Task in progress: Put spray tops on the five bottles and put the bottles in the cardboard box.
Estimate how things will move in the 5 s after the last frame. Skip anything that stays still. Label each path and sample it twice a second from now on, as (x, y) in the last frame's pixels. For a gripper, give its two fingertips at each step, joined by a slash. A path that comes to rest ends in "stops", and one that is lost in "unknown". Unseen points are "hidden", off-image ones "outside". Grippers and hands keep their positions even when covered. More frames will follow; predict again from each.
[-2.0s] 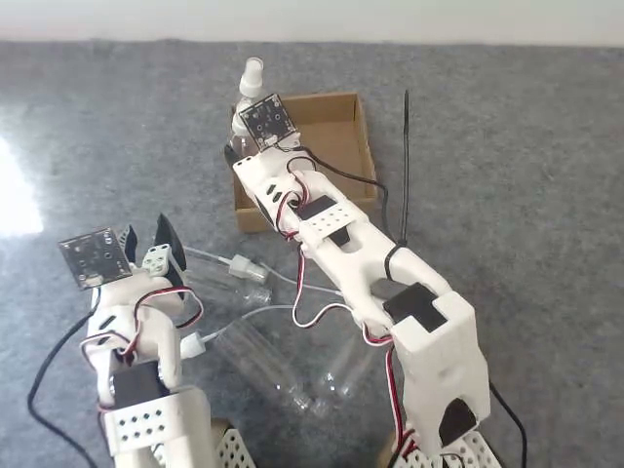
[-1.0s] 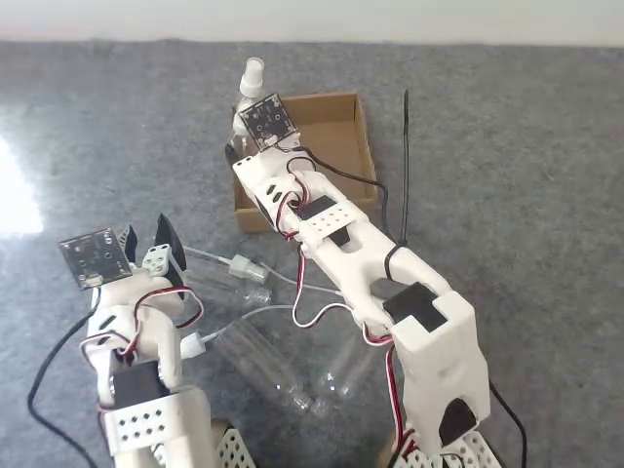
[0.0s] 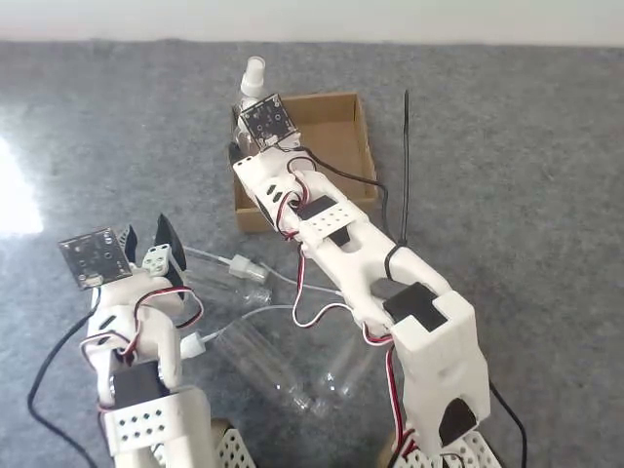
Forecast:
left gripper: (131, 224)/(162, 214) (131, 224)/(162, 214) (131, 224)/(162, 214) (131, 224)/(162, 214) (129, 224)/(160, 213) (120, 224)/(151, 211) stops
right gripper: (232, 142)/(275, 128) (243, 157)/(284, 135) (246, 159)/(288, 138) (252, 162)/(296, 140) (260, 169)/(305, 147) (273, 181)/(320, 158) (298, 212)/(347, 186) (308, 241)/(362, 219) (319, 272)/(374, 260) (333, 303)/(387, 298) (340, 328)/(389, 328)

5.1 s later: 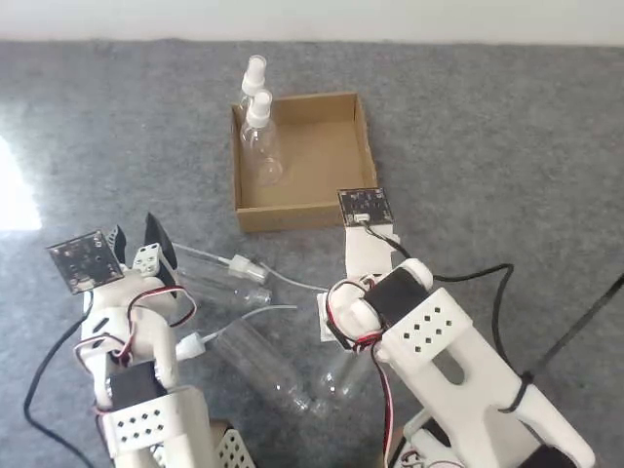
clear uncapped bottle: (348, 368) (348, 368) (353, 377) (352, 378) (351, 379) (353, 359) (360, 325) (401, 262) (426, 241) (428, 244) (430, 248)
right gripper: (341, 333)/(390, 333) (341, 343)/(388, 344) (336, 346)/(379, 348) (337, 346)/(378, 348) (338, 346)/(375, 348) (346, 326)/(378, 332) (359, 292)/(389, 304) (419, 235)/(437, 263) (451, 215)/(463, 248) (454, 220)/(464, 253) (456, 224)/(466, 257)

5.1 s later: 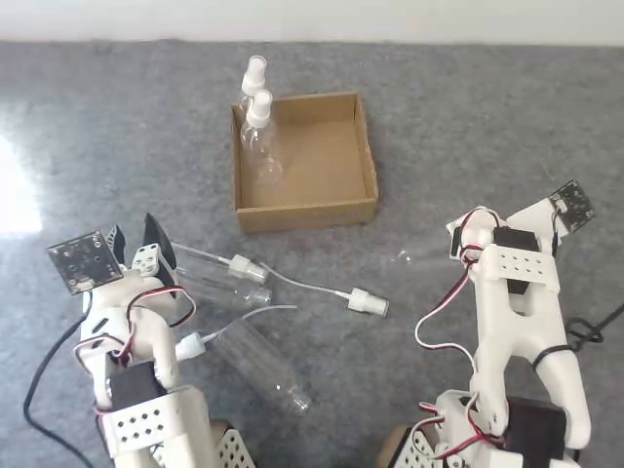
right gripper: (456, 225)/(466, 258) (447, 228)/(471, 263) (433, 241)/(479, 262) (430, 259)/(477, 248) (426, 265)/(461, 233) (420, 265)/(440, 221) (415, 268)/(427, 221) (412, 269)/(421, 222) (409, 269)/(418, 223) (405, 273)/(423, 227) (408, 270)/(436, 233)

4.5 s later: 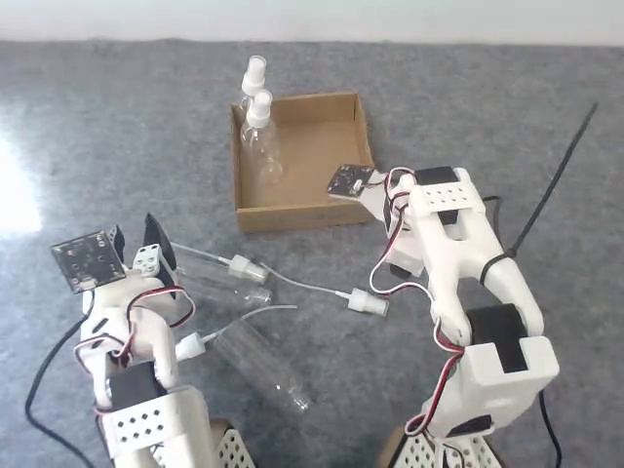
clear uncapped bottle: (428, 242) hidden hidden hidden hidden hidden hidden hidden hidden hidden (454, 230)
right gripper: (405, 273)/(423, 227) (408, 270)/(436, 233) (411, 267)/(449, 240) (409, 273)/(446, 244) (407, 281)/(439, 249) (409, 284)/(437, 254) (409, 286)/(435, 260) (409, 283)/(437, 260) (412, 267)/(443, 249) (415, 250)/(449, 239) (420, 233)/(468, 228)

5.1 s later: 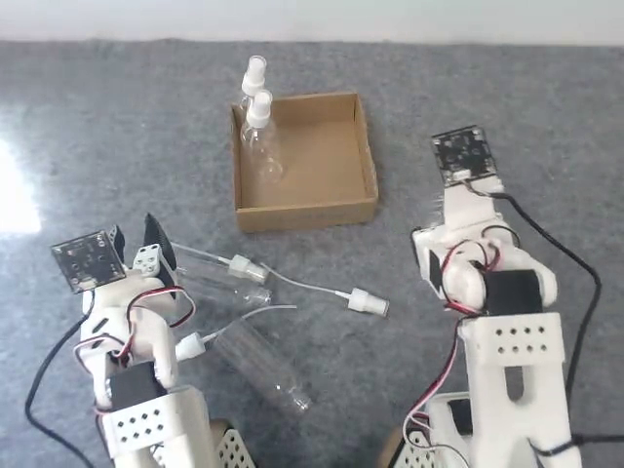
clear uncapped bottle: (458, 229) (488, 225) (495, 226) (498, 228) (499, 231) (507, 233) (512, 234) (520, 235) (520, 235) (532, 238) (545, 241)
left gripper: (117, 225)/(149, 213) (117, 225)/(149, 213) (117, 225)/(149, 213) (104, 219)/(136, 205) (88, 212)/(120, 195) (76, 195)/(112, 179) (119, 181)/(162, 174) (202, 202)/(253, 218) (243, 222)/(291, 246) (278, 238)/(318, 268) (313, 255)/(343, 289)
right gripper: (421, 230)/(472, 226) (456, 212)/(509, 218) (471, 210)/(517, 217) (475, 210)/(520, 217) (476, 211)/(522, 218) (486, 211)/(530, 220) (491, 211)/(535, 220) (500, 212)/(543, 222) (500, 212)/(543, 222) (513, 213)/(555, 226) (527, 215)/(570, 230)

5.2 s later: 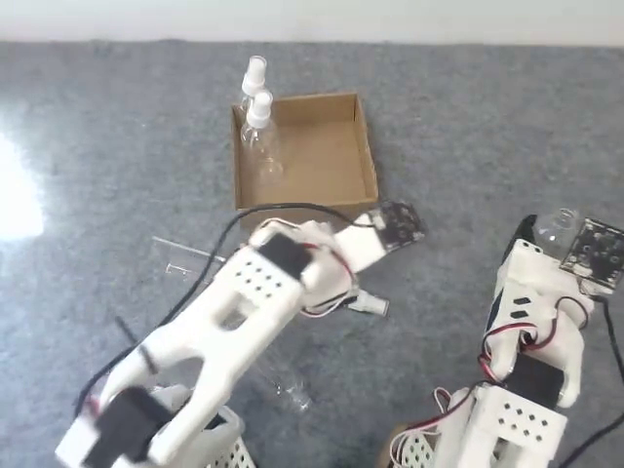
white spray top with tube: (341, 292) (341, 292) (341, 292) (341, 292) hidden hidden hidden hidden hidden (322, 298) (322, 299)
left gripper: (327, 261)/(353, 297) (351, 276)/(364, 312) (362, 282)/(370, 317) (367, 285)/(373, 318) (363, 278)/(371, 305) (363, 283)/(371, 309) (367, 292)/(374, 311) (363, 287)/(371, 306) (360, 283)/(368, 301) (357, 281)/(365, 298) (354, 284)/(361, 302)
right gripper: (533, 215)/(575, 232) (546, 219)/(587, 238) (546, 219)/(587, 238) (546, 219)/(587, 238) (540, 216)/(581, 235) stops

